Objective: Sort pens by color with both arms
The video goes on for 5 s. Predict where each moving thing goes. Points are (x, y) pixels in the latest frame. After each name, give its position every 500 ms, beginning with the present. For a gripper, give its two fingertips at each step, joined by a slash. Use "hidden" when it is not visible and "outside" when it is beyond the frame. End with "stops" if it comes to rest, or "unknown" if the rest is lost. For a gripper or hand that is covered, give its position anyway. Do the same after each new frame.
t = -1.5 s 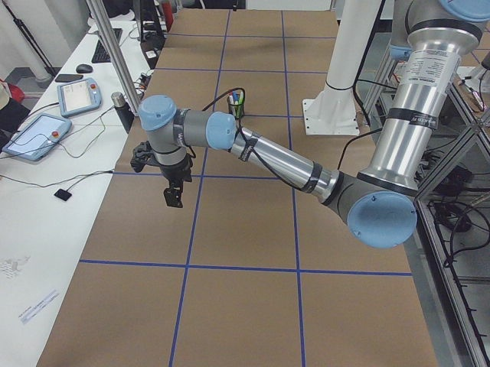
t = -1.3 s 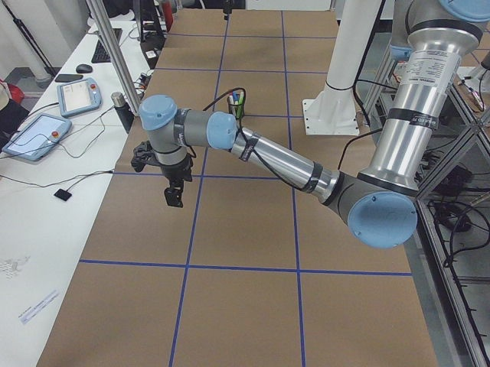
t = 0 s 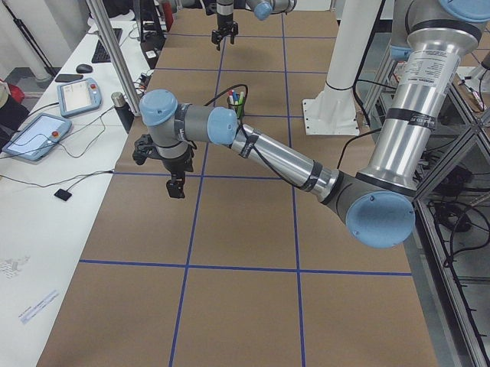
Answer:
robot's right gripper: (220, 54)/(233, 48) (233, 69)/(244, 61) (238, 79)/(247, 71) (234, 86)/(241, 78) (230, 89)/(237, 82) stops

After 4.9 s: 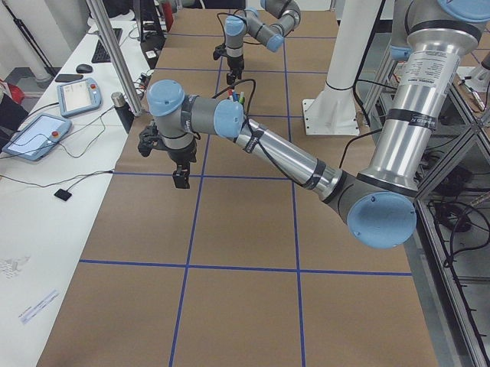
robot's left gripper: (186, 187)/(193, 163) (186, 187)/(193, 163) (186, 187)/(193, 163) (186, 186)/(193, 163) (186, 186)/(193, 162) (186, 186)/(193, 162) (187, 185)/(193, 161) (191, 165)/(196, 143) (203, 140)/(206, 120) (213, 125)/(213, 107) (218, 119)/(218, 102)
robot's right gripper: (233, 90)/(239, 81) (232, 90)/(238, 81) (229, 93)/(235, 84) (231, 94)/(235, 87) (233, 96)/(237, 89) (234, 96)/(237, 91) (231, 95)/(235, 90) (229, 93)/(233, 88) (229, 94)/(233, 89) (226, 98)/(230, 94) (228, 99)/(232, 95)

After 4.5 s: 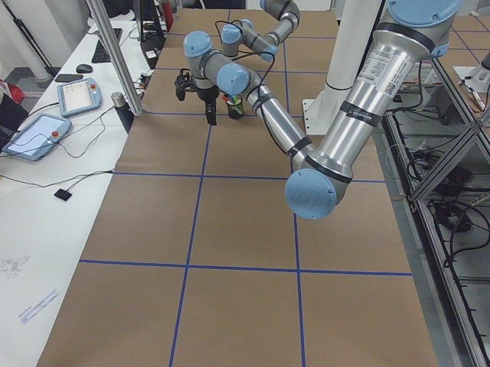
blue marker pen: (236, 104) (235, 101) (234, 97) (233, 93) (231, 85) (230, 78) (228, 70) hidden hidden hidden hidden
robot's left gripper: (213, 125)/(213, 107) (218, 119)/(218, 102) (219, 118)/(218, 100) (220, 114)/(218, 97) (220, 108)/(218, 92) (220, 107)/(218, 91) (219, 102)/(216, 87) (219, 96)/(215, 82) (217, 91)/(212, 79) (222, 92)/(216, 82) (227, 96)/(220, 87)
robot's right gripper: (226, 98)/(230, 94) (228, 99)/(232, 95) (229, 99)/(232, 96) (231, 98)/(233, 96) (233, 92)/(235, 90) (235, 76)/(237, 74) (224, 60)/(226, 58) (204, 43)/(206, 42) (204, 47)/(205, 45) (204, 54)/(205, 52) (208, 59)/(209, 57)

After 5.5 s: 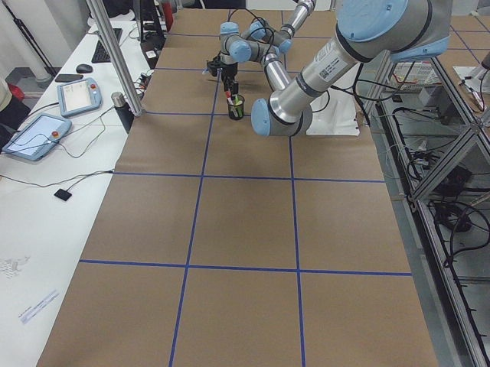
blue marker pen: (212, 67) (210, 68) (211, 71) (213, 75) (213, 79) stops
white marker with red cap: (233, 104) (233, 104) (233, 104) (233, 104) (233, 104) (233, 104) (233, 104) (233, 103) (233, 96) (231, 88) (223, 75)
robot's left gripper: (233, 101)/(226, 93) (233, 100)/(228, 94) (232, 100)/(228, 95) (231, 100)/(227, 95) (230, 101)/(226, 96) (229, 101)/(226, 96) (228, 100)/(226, 98) (227, 99)/(226, 97) (227, 95)/(226, 93) (227, 83)/(225, 82) (220, 70)/(219, 68)
robot's right gripper: (213, 64)/(213, 62) (212, 63)/(213, 61) (214, 70)/(215, 68) (216, 73)/(216, 71) (216, 76)/(217, 70) (221, 75)/(222, 65) (224, 59)/(226, 49) (221, 48)/(225, 38) (222, 43)/(227, 32) (222, 41)/(227, 31) (219, 32)/(226, 22)

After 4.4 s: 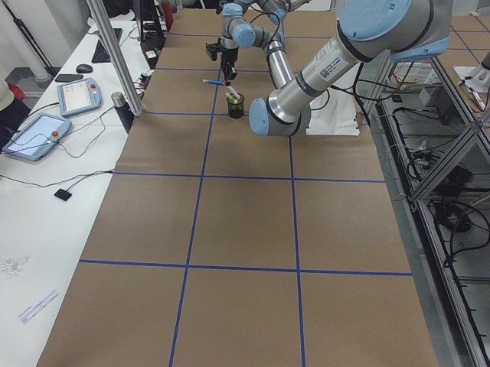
white marker with red cap: (233, 91) (225, 79) (219, 71) (218, 75) (216, 79) (213, 83) (210, 87) (212, 88) (219, 88) (226, 87) (226, 87)
robot's left gripper: (228, 87)/(226, 85) (223, 74)/(221, 72) (212, 64)/(210, 62) (215, 70)/(213, 67) (219, 74)/(218, 71) (215, 74)/(214, 71) (211, 79)/(210, 76) (211, 79)/(208, 65) (209, 65)/(205, 47) (200, 77)/(198, 59) (190, 98)/(189, 83)
robot's right gripper: (222, 42)/(228, 32) (220, 35)/(227, 26) (222, 22)/(227, 12) (231, 20)/(233, 10) (232, 17)/(233, 8) stops

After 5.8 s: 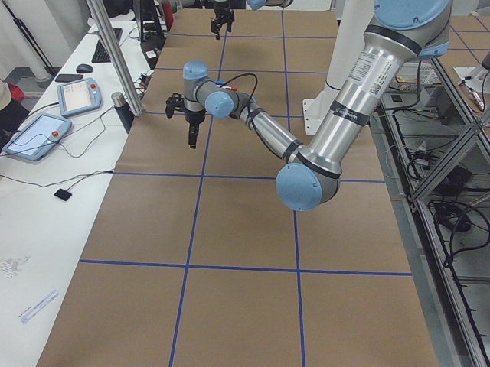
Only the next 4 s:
robot's left gripper: (193, 146)/(195, 130) (190, 169)/(197, 153) (191, 192)/(199, 174) (193, 208)/(200, 188) (195, 217)/(202, 197) (194, 229)/(202, 208) stops
robot's right gripper: (219, 39)/(229, 32) (220, 53)/(233, 47) (221, 62)/(234, 55) (219, 68)/(233, 60) (221, 69)/(233, 61) (225, 73)/(237, 64) stops

